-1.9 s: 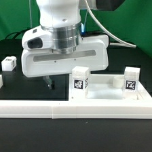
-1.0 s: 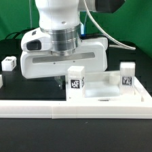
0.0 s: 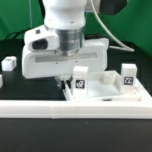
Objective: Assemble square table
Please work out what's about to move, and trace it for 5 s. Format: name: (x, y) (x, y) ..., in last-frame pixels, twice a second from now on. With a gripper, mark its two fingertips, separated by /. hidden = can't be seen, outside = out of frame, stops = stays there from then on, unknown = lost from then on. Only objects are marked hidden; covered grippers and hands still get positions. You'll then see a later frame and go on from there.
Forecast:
white square tabletop: (98, 89) (90, 84) (84, 82) (71, 81) (83, 81) (67, 81) (65, 80) (70, 82) (74, 85) (77, 87) (86, 90)
white table leg: (80, 82) (84, 81) (100, 79) (94, 76) (111, 73) hidden (94, 70) (98, 70) (100, 70) (100, 69) (103, 70)
white table leg: (128, 79) (121, 72) (114, 67) (97, 63) hidden hidden (62, 56) (63, 60) (63, 63) (60, 64) (62, 69)
gripper: (64, 88)/(66, 88) (59, 89)/(61, 88) (66, 93)/(67, 92) (62, 93)/(62, 92) (83, 93)/(82, 92) (76, 94)/(75, 93) (92, 91)/(89, 89) (94, 91)/(91, 90) (104, 94)/(102, 94) (114, 92)/(111, 91) (117, 92)/(114, 92)

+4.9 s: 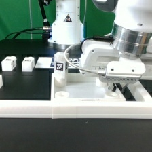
white square tabletop: (86, 90) (88, 90) (98, 88) (97, 89) (95, 90) (91, 90) (86, 90) stops
white table leg: (103, 70) (105, 70) (113, 70) (113, 70) (112, 71) (110, 71) (108, 70) stops
white table leg: (61, 69) (63, 69) (73, 67) (72, 69) (71, 70) (69, 69) (67, 68) stops
gripper: (117, 92)/(115, 92) (120, 92)/(117, 92) (128, 92)/(126, 92) (127, 93)/(119, 92) (127, 94)/(102, 90) (126, 95)/(101, 90) (96, 67)/(68, 59) (74, 66)/(49, 56) (50, 57)/(35, 44) (32, 59)/(31, 46) (19, 58)/(30, 47)

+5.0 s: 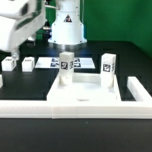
gripper: (19, 58)/(30, 47) (8, 60)/(26, 52) (9, 59)/(31, 55) (16, 59)/(37, 58) (23, 59)/(43, 58) (25, 61)/(46, 59) (27, 65)/(48, 62) (28, 65)/(48, 62) (15, 58)/(35, 54) (16, 59)/(36, 56) (19, 59)/(39, 56)

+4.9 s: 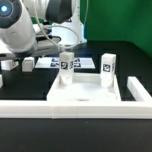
white table leg: (28, 64) (28, 64) (29, 64) (31, 62) (30, 53) (29, 45) (30, 35) (32, 25) (61, 23) (63, 26) (65, 32)
gripper: (19, 60)/(39, 56) (20, 62)/(40, 59) (22, 64)/(39, 61) (27, 63)/(35, 61) (26, 56)/(35, 54) (25, 42)/(35, 39) (24, 32)/(34, 29) (26, 19)/(38, 17) (50, 22)/(63, 20) (57, 20)/(70, 20) (57, 26)/(70, 26)

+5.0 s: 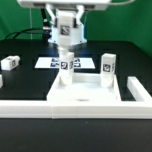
white square tabletop: (85, 90) (85, 90) (85, 90) (85, 90) (85, 90) (85, 90) (85, 90) (85, 90) (83, 89) (86, 89) (92, 90)
white table leg: (108, 70) (108, 70) (108, 70) (108, 70) (108, 70) (107, 70) (107, 70) (107, 70) (106, 70) (108, 70) (112, 70)
white table leg: (66, 68) (66, 68) (66, 68) (66, 68) (66, 68) (66, 68) (66, 68) (66, 68) (65, 68) (66, 68) (70, 69)
white table leg: (65, 32) (96, 37) (109, 52) (109, 69) (109, 75) (112, 76) (114, 76) (115, 75) (109, 78) (110, 80) (117, 81)
gripper: (57, 26)/(70, 26) (100, 34)/(114, 33) (97, 39)/(111, 38) (103, 64)/(116, 63) (101, 70)/(114, 70) (105, 70)/(119, 70) (106, 70)/(119, 70) (108, 70)/(122, 68) (100, 71)/(113, 70) (103, 76)/(116, 75) (115, 76)/(129, 75)

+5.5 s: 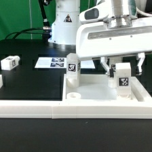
white square tabletop: (98, 91) (98, 91) (98, 91) (98, 91) (98, 91) (98, 91) (98, 91) (95, 90) (95, 90) (98, 90) (100, 91)
white table leg: (123, 82) (123, 82) (123, 82) (123, 82) (123, 82) (123, 82) (123, 82) (120, 81) (120, 81) (125, 81) (128, 81)
gripper: (118, 76)/(131, 75) (110, 77)/(139, 74) (109, 77)/(139, 74) (113, 68)/(143, 63) (113, 68)/(142, 63) (110, 69)/(140, 65) (101, 78)/(131, 77) (103, 80)/(133, 80) (113, 79)/(125, 81) (117, 79)/(125, 83) (134, 80)/(138, 84)

